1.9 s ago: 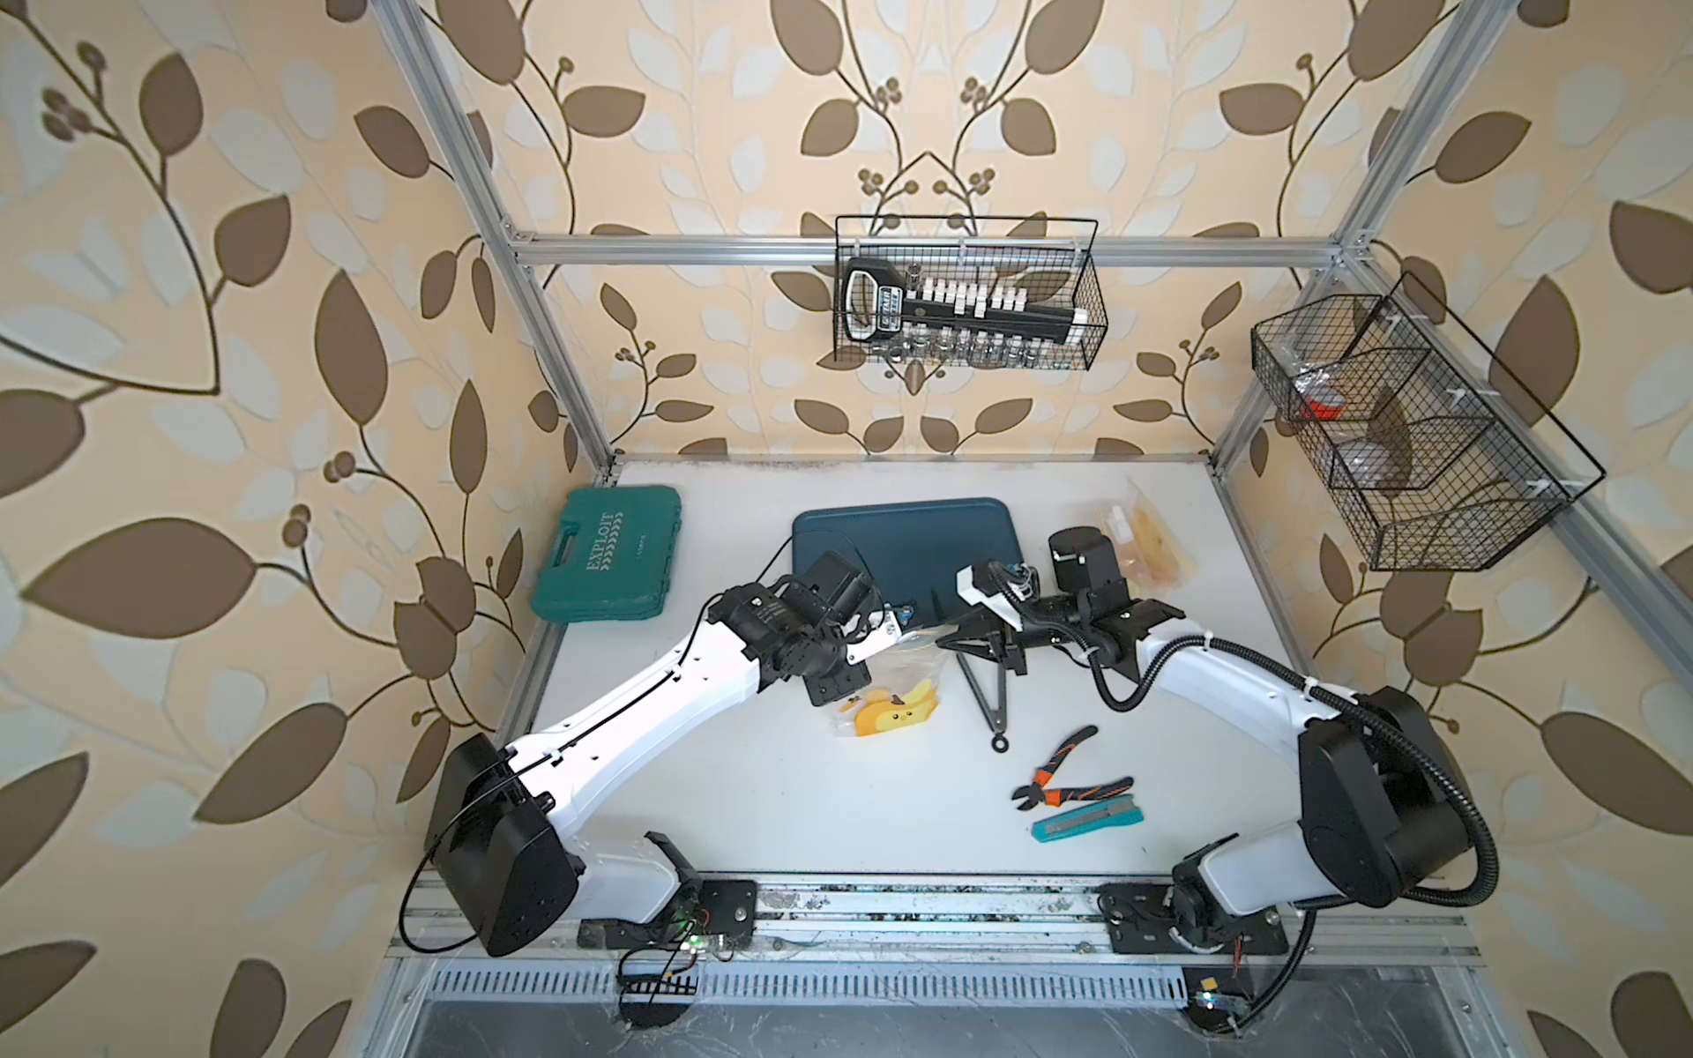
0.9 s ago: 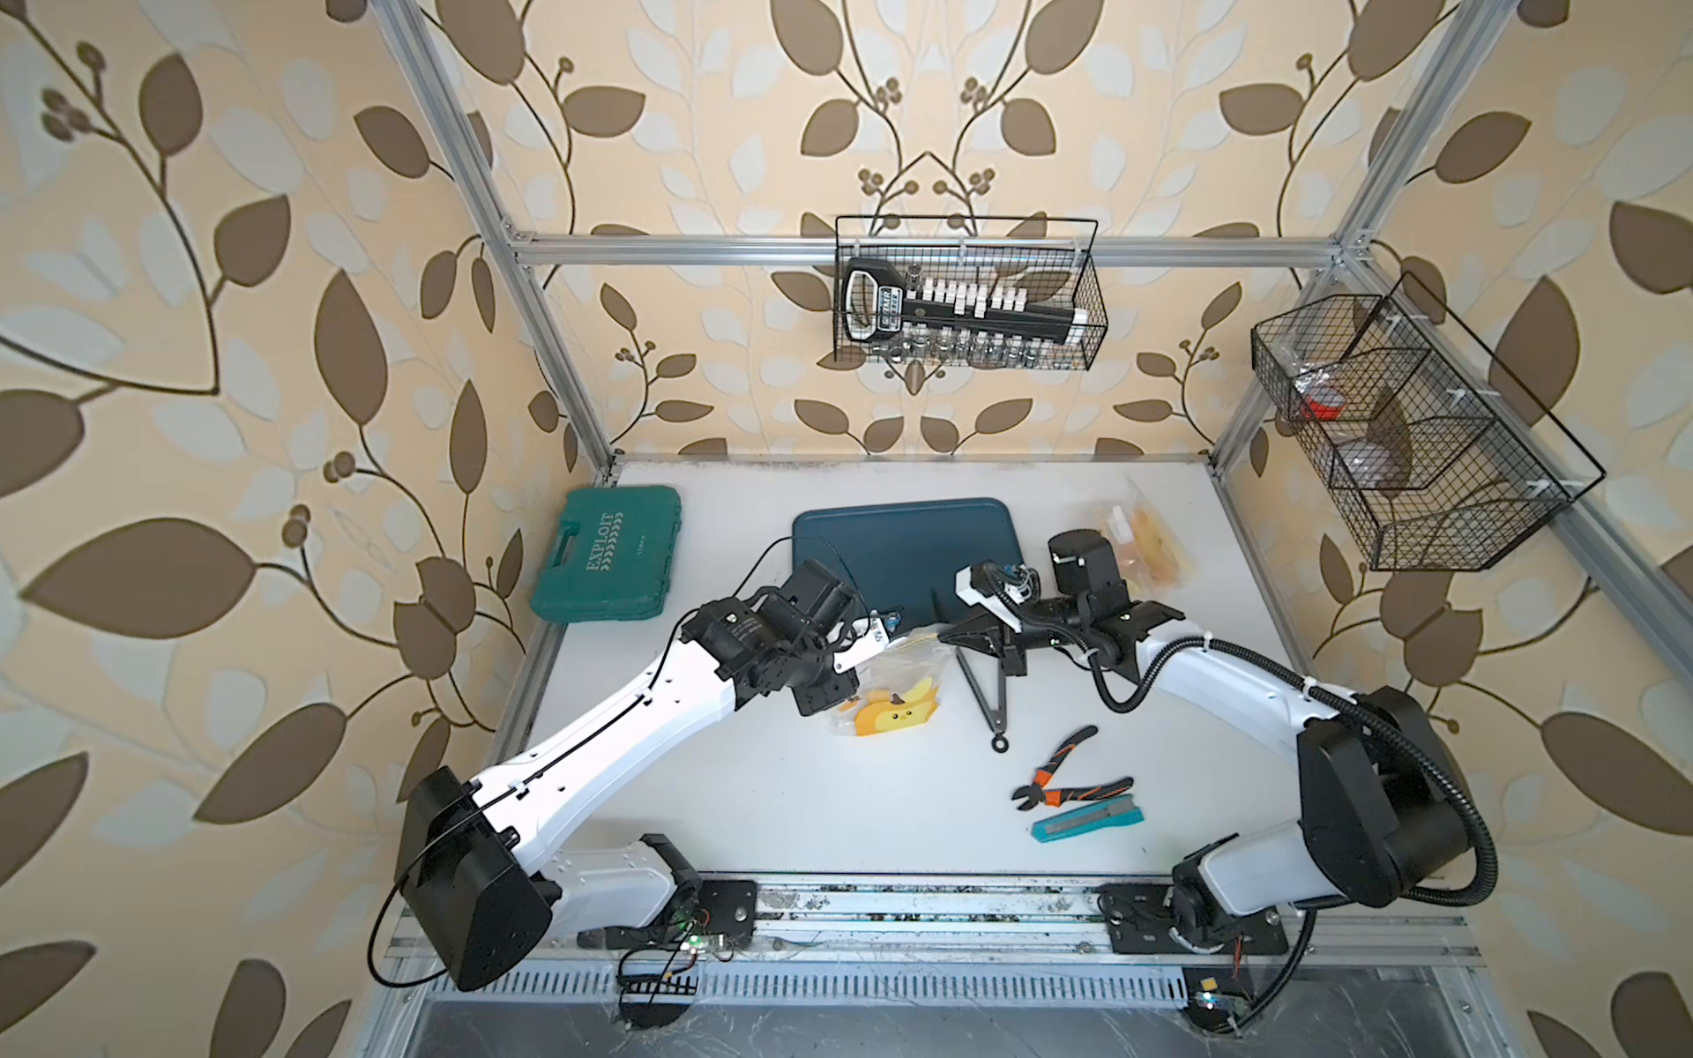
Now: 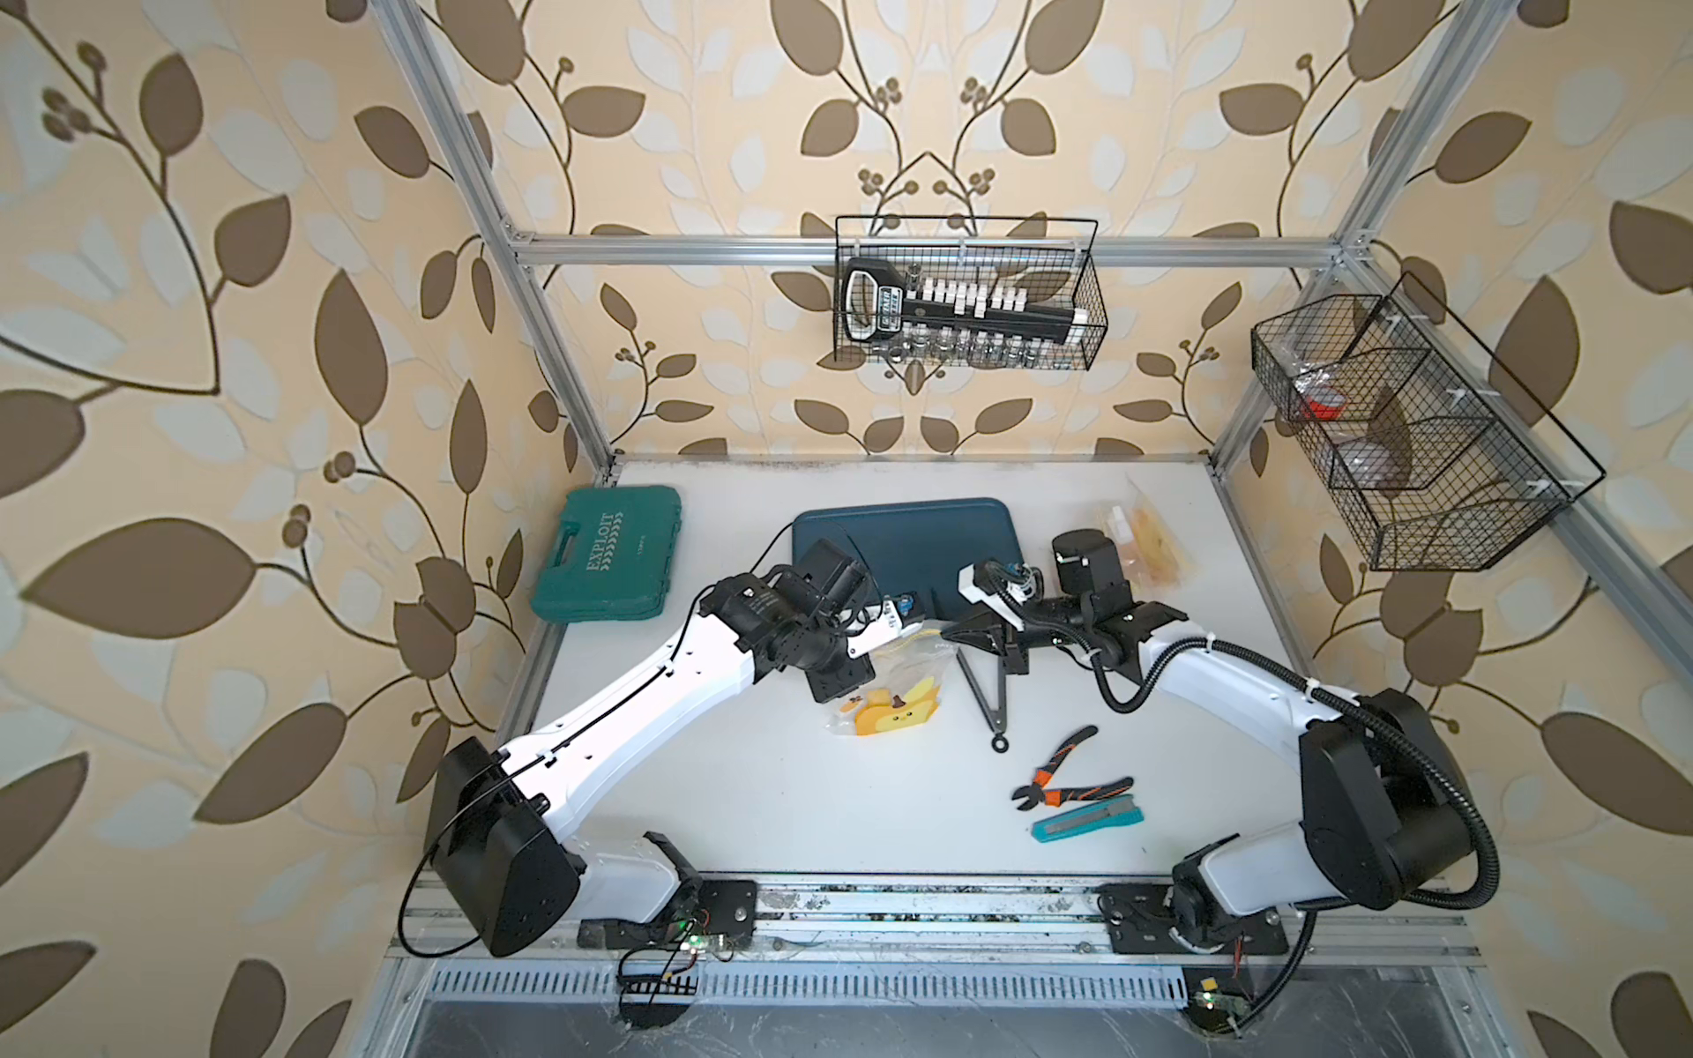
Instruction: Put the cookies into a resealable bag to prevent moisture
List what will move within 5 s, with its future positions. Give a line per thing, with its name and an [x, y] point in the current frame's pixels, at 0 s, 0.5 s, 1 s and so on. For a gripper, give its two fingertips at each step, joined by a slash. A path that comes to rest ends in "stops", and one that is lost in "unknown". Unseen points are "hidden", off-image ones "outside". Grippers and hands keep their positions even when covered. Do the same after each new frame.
robot's left gripper: [859, 663]/[860, 663] [881, 656]/[881, 657] [888, 649]/[891, 656] [900, 644]/[900, 645] [903, 632]/[907, 640] [911, 631]/[915, 640] [919, 633]/[921, 638] [923, 632]/[924, 636] [912, 645]/[914, 649] [872, 640]/[872, 641] [845, 651]/[845, 651]

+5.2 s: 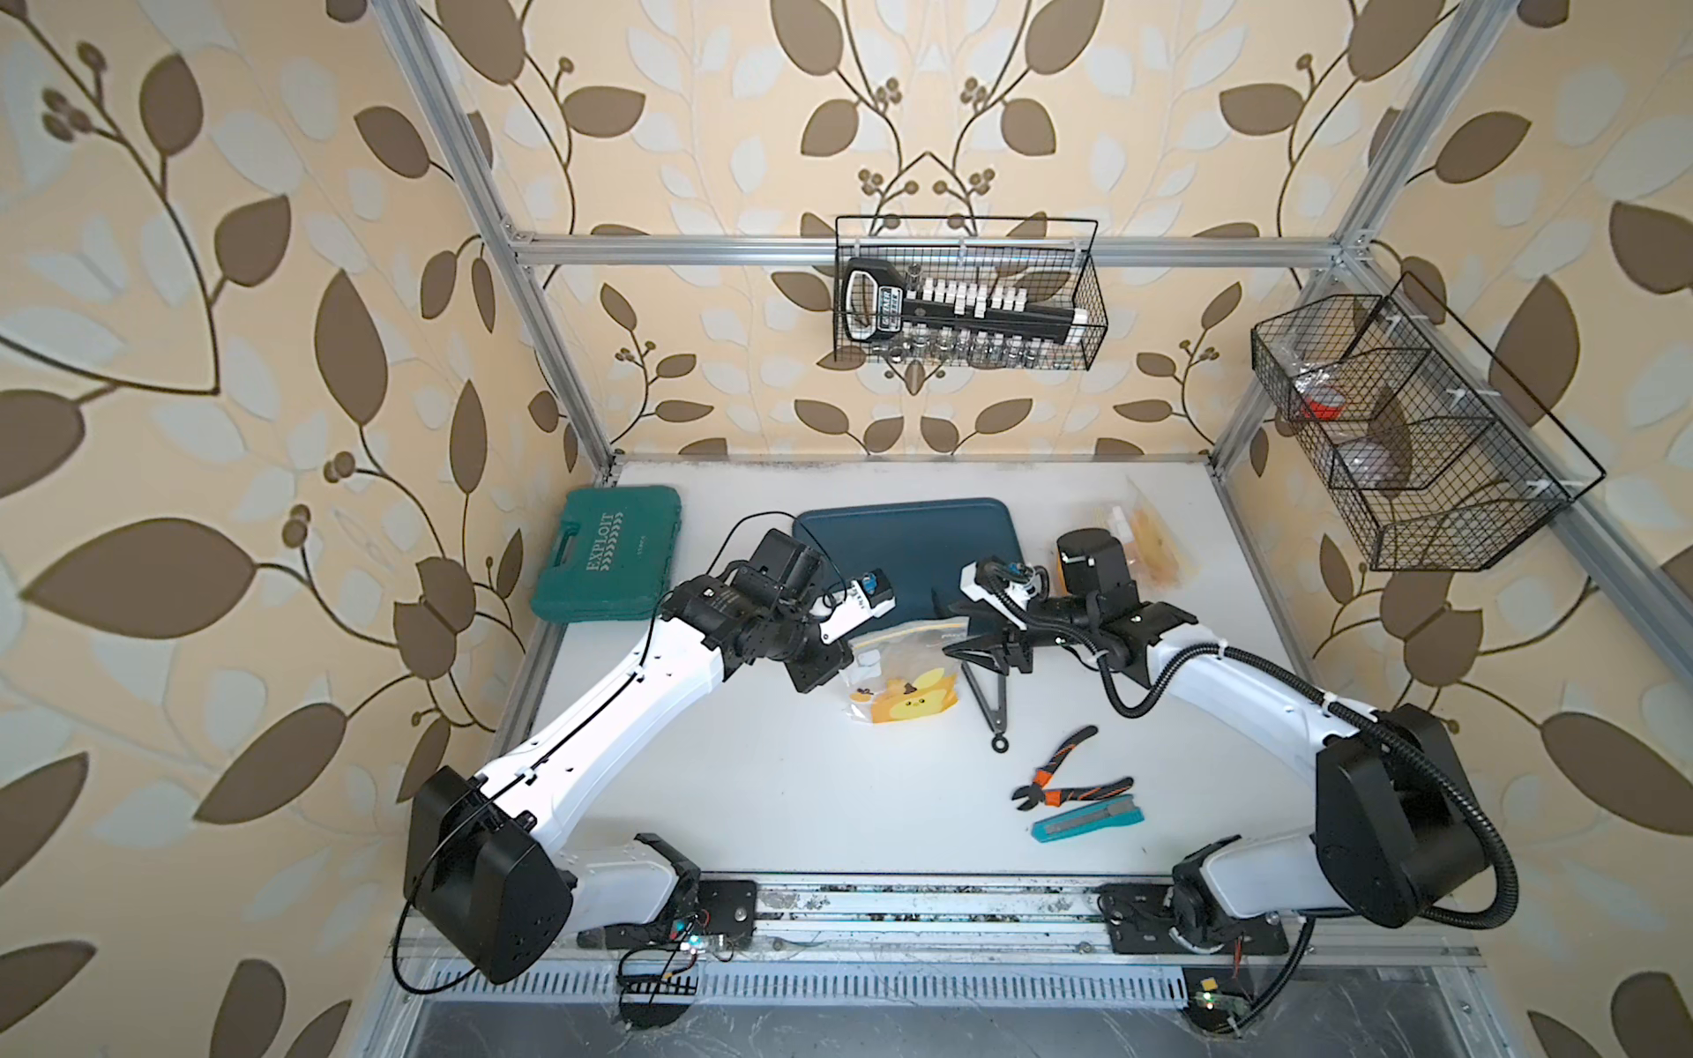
clear bag with yellow print: [902, 672] [902, 672] [902, 670] [902, 669] [902, 665] [902, 666] [900, 667] [924, 633] [965, 577] [1005, 521] [1053, 558]
robot's left gripper: [845, 651]/[846, 652] [850, 654]/[851, 655] [855, 657]/[855, 658] [854, 658]/[855, 658] [848, 648]/[848, 649] [848, 649]/[849, 649] [849, 649]/[850, 650] [827, 614]/[850, 644] [756, 558]/[830, 567] [794, 599]/[860, 592] [789, 612]/[854, 602]
robot's right gripper: [944, 650]/[949, 611] [938, 621]/[938, 620] [922, 627]/[922, 626] [906, 630]/[906, 629] [941, 624]/[943, 613] [935, 628]/[939, 607] [900, 628]/[901, 618] [894, 617]/[894, 616] [941, 495]/[942, 494] [1027, 462]/[1028, 462] [1089, 514]/[1090, 514]

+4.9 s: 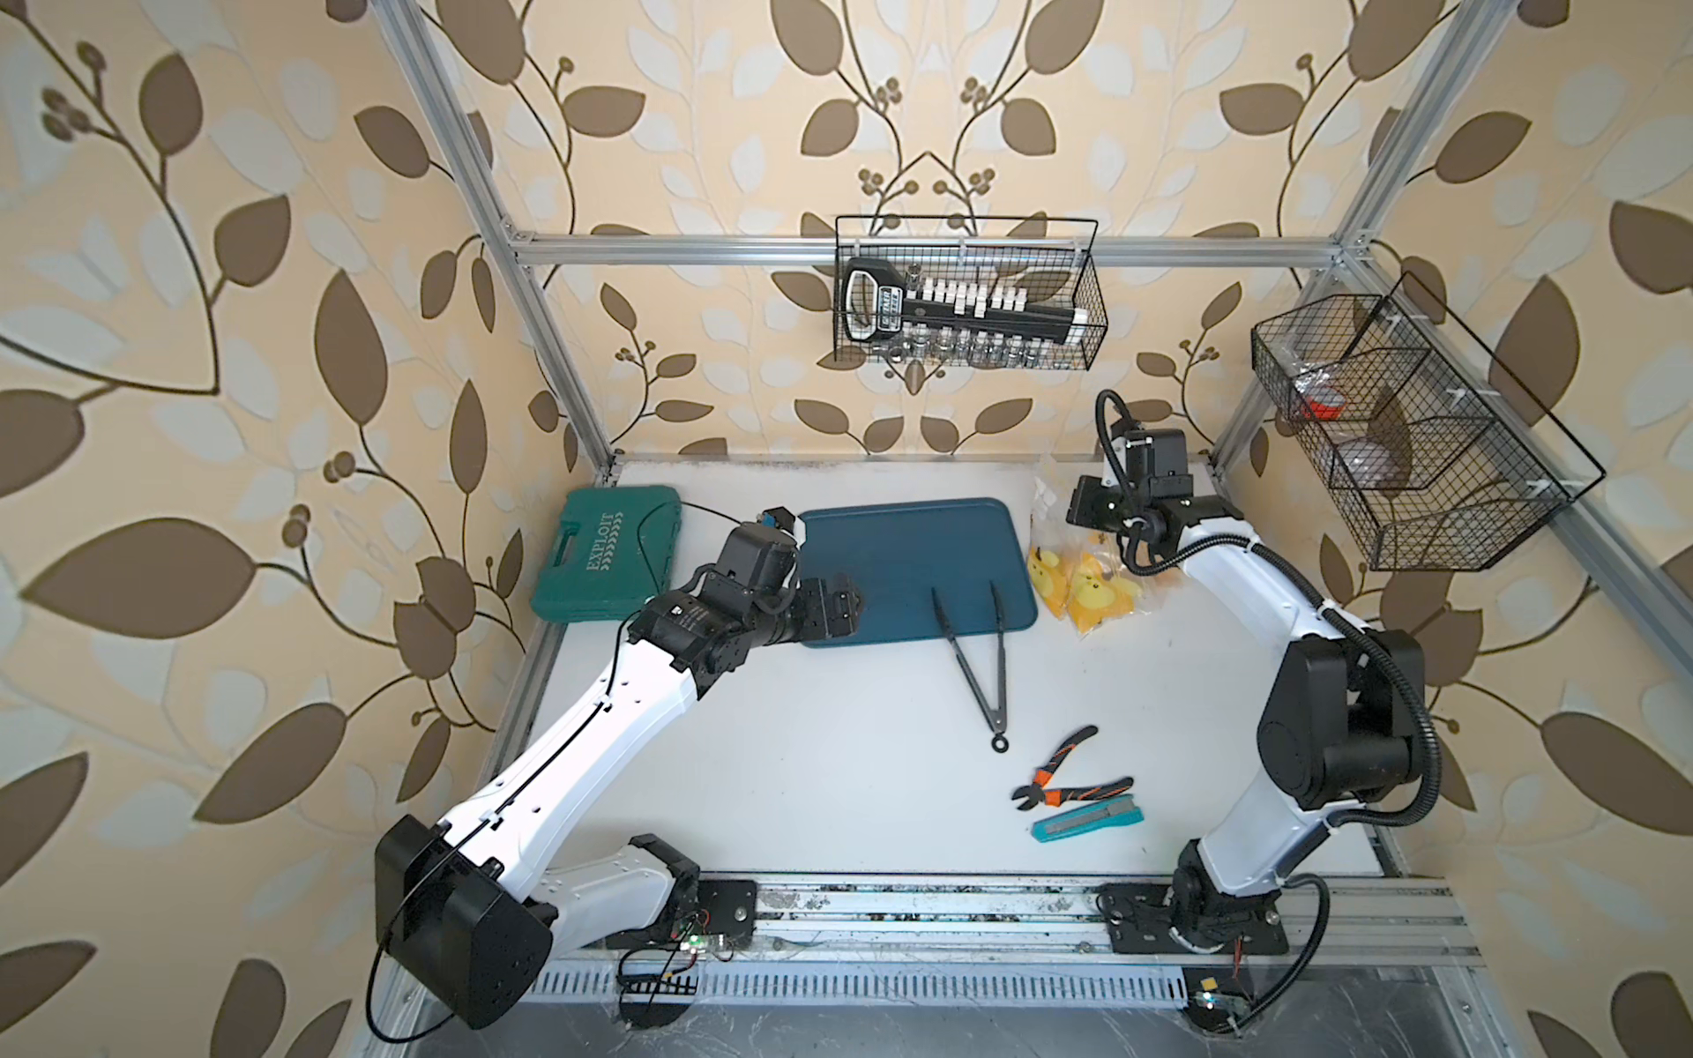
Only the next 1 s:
robot's left gripper: [795, 609]/[860, 599] [734, 614]/[803, 600] [691, 611]/[760, 604]
robot's right gripper: [1076, 499]/[1076, 499] [1109, 502]/[1144, 513] [1123, 532]/[1187, 549]

